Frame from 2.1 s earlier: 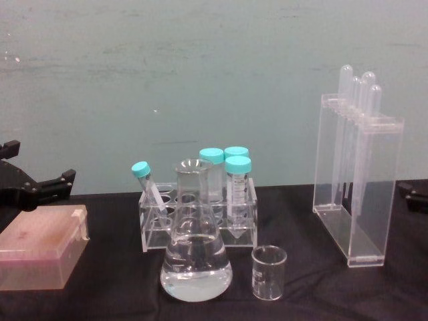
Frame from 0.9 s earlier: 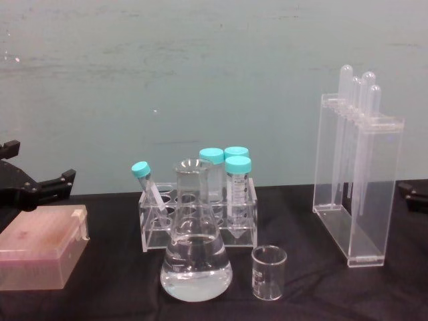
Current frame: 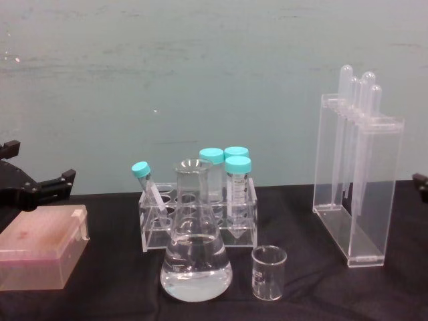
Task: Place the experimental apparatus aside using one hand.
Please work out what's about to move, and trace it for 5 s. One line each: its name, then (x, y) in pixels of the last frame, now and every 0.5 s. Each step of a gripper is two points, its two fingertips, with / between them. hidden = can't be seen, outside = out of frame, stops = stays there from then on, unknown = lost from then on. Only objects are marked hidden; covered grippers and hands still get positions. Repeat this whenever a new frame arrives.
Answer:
robot's right gripper: (420, 179)/outside (427, 135)/outside (403, 100)/outside (375, 100)/outside (362, 106)/(426, 90) (351, 113)/(413, 97) (344, 118)/(405, 103) (339, 122)/(399, 108) (339, 122)/(398, 108) (337, 120)/(396, 107) (333, 121)/(391, 109)

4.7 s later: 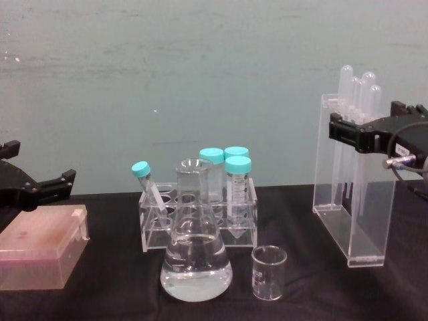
clear acrylic rack with pipettes: (356, 173) (356, 172) (355, 171) (355, 171) (355, 171) (350, 172) (348, 172) (349, 170) (353, 167) (365, 162) (384, 156)
robot's right gripper: (335, 120)/(394, 108) (332, 122)/(390, 109) (330, 123)/(387, 111) (330, 123)/(387, 111) (330, 123)/(387, 111) (340, 120)/(377, 113) (341, 120)/(376, 113) (342, 118)/(377, 110) (346, 116)/(380, 109) (356, 109)/(391, 102) (382, 103)/(417, 96)

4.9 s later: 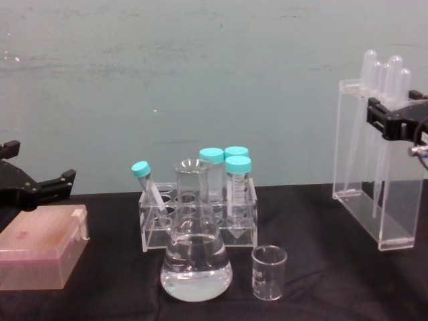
clear acrylic rack with pipettes: (381, 156) (393, 153) (405, 149) (415, 146) (419, 147) (421, 149) (422, 151) (422, 153) stops
robot's right gripper: (376, 104)/(412, 96) (401, 98)/outside (422, 95)/outside outside outside outside outside outside stops

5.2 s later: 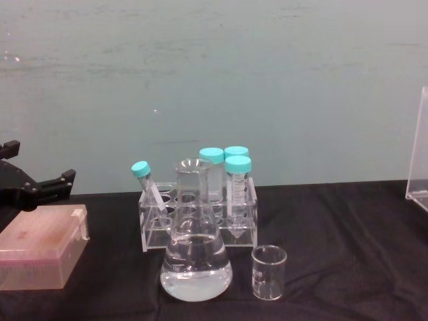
robot's right gripper: outside outside outside outside outside outside (420, 57)/outside (357, 79)/(406, 56) (324, 117)/(363, 97) (295, 162)/(325, 138) (278, 207)/(301, 175)

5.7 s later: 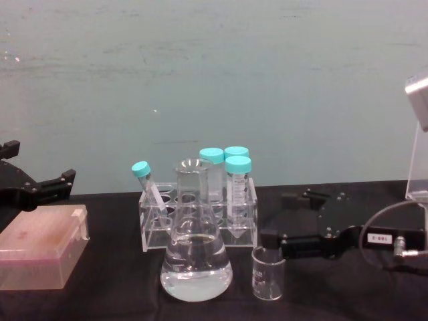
robot's right gripper: (263, 236)/(283, 200) (252, 247)/(271, 211) (247, 258)/(266, 221) (250, 267)/(268, 230) (249, 274)/(266, 236) (246, 275)/(264, 237) (247, 276)/(264, 238) (246, 276)/(263, 239) (247, 275)/(264, 239) (247, 270)/(261, 242) (250, 265)/(259, 247)

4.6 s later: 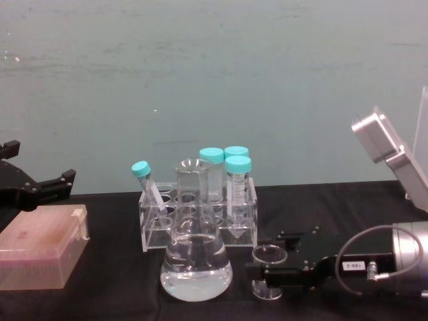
small glass beaker: (269, 272) (269, 269) (275, 249) (297, 219) (323, 186) (339, 181) (355, 176) (370, 180) (386, 185) (393, 189) (397, 191)
robot's right gripper: (248, 268)/(260, 244) (250, 265)/(259, 247) (255, 249)/(265, 232) (282, 208)/(294, 195) (305, 178)/(322, 168) (319, 169)/(339, 161) (339, 165)/(360, 160) (357, 170)/(380, 166) (372, 176)/(395, 172) (379, 179)/(403, 175) (380, 183)/(404, 178)

